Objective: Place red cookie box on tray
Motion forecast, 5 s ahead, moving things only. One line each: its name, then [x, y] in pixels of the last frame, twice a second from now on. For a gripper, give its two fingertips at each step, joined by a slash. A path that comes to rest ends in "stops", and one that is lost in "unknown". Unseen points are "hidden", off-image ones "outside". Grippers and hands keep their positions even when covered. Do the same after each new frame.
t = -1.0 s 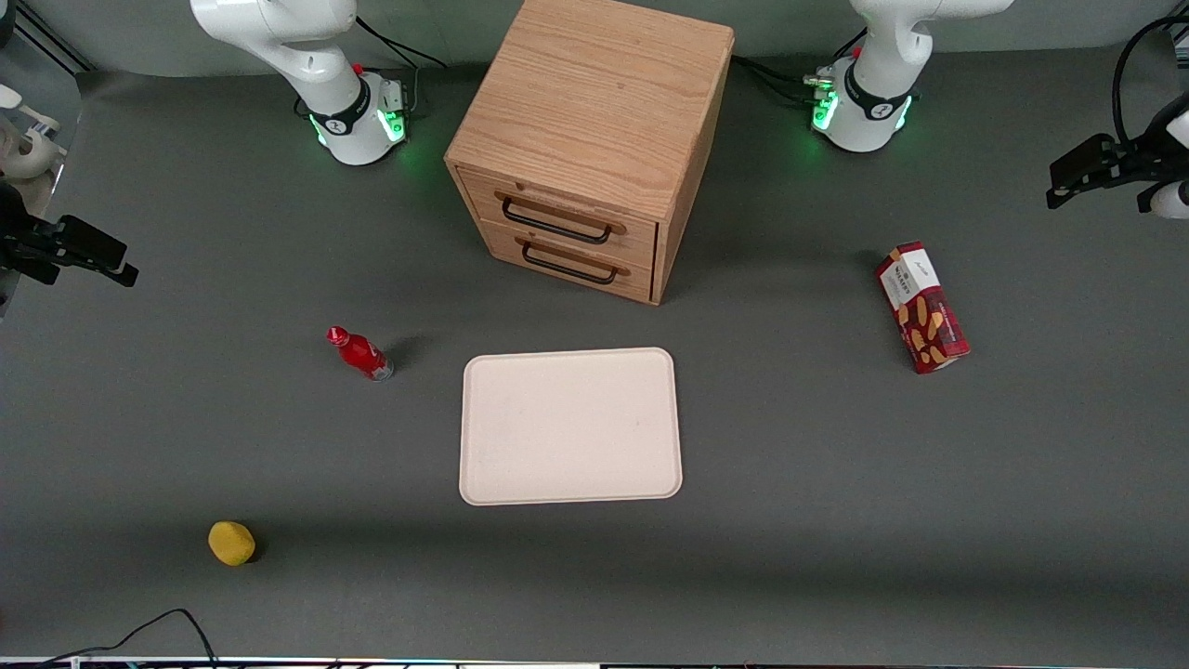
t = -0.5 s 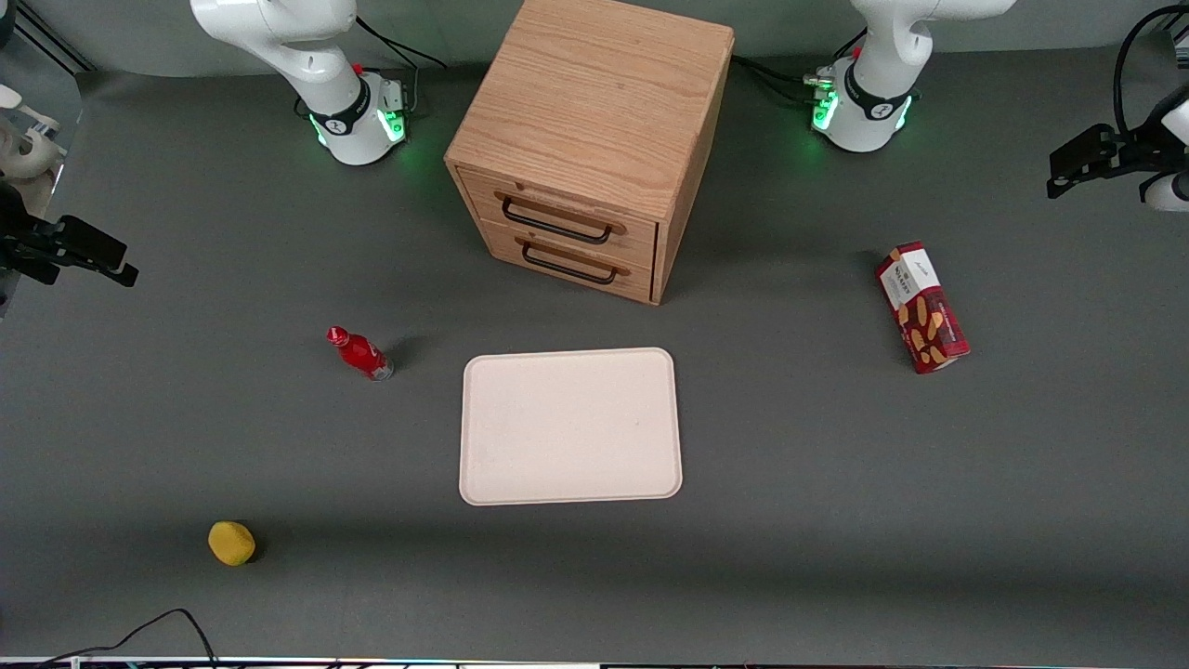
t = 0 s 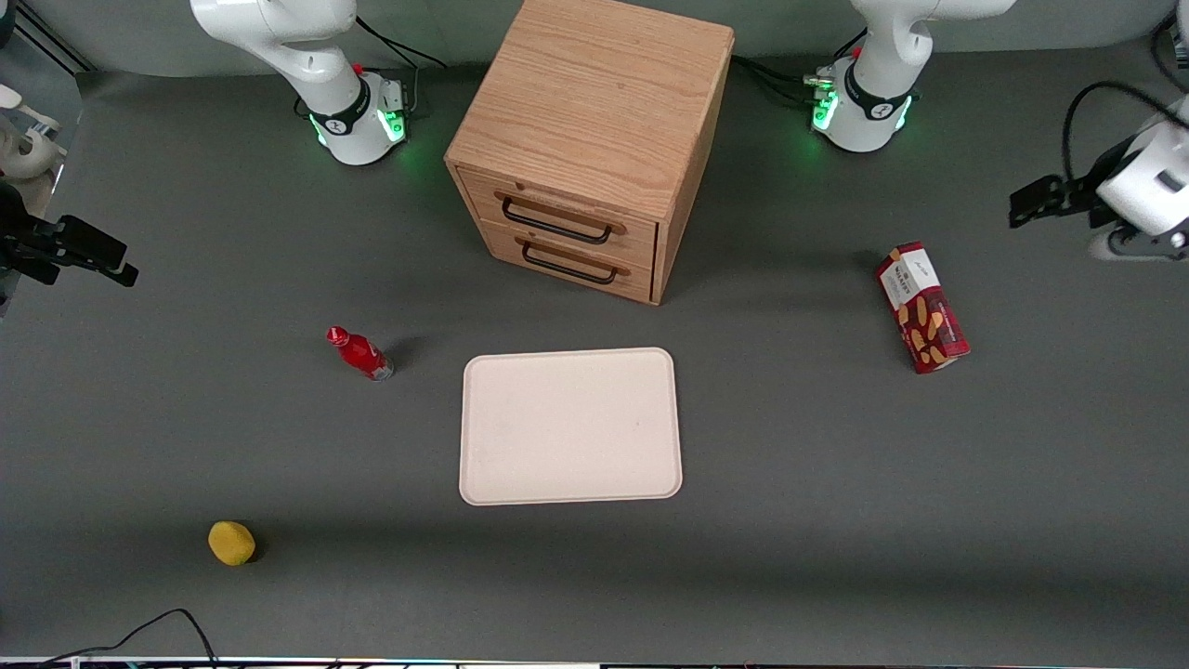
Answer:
red cookie box: [923, 308] [923, 308] [923, 308] [923, 308] [923, 308] [922, 302] [924, 275] [907, 248] [753, 282] [655, 365] [626, 393]
gripper: [1012, 223]/[1086, 222] [947, 278]/[1006, 275] [916, 313]/[966, 307] [906, 325]/[949, 319] [907, 325]/[942, 321] [915, 322]/[927, 321] [915, 294]/[929, 293] [917, 262]/[934, 260] [742, 311]/[758, 304] [658, 392]/[671, 384] [626, 415]/[638, 408]

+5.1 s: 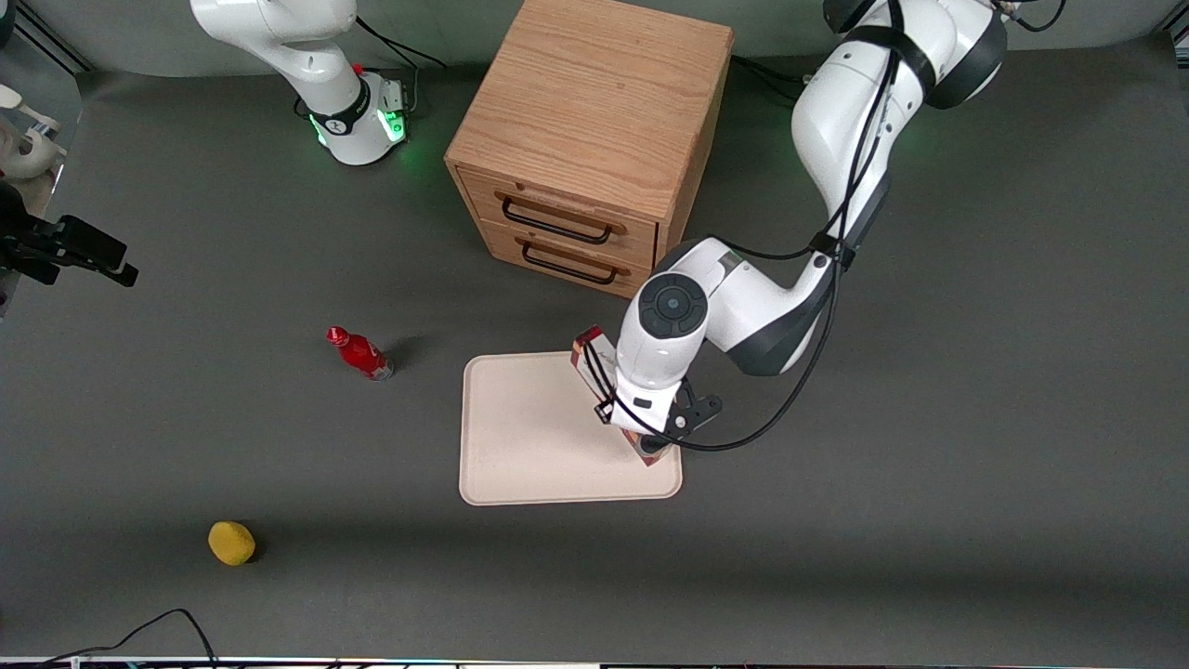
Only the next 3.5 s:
gripper: [624, 417]/[636, 410] [629, 427]/[642, 422] [627, 430]/[640, 426] [610, 437]/[653, 422] [652, 425]/[705, 407] [772, 325]/[843, 323] [948, 264]/[1027, 267] [1036, 233]/[1118, 245]

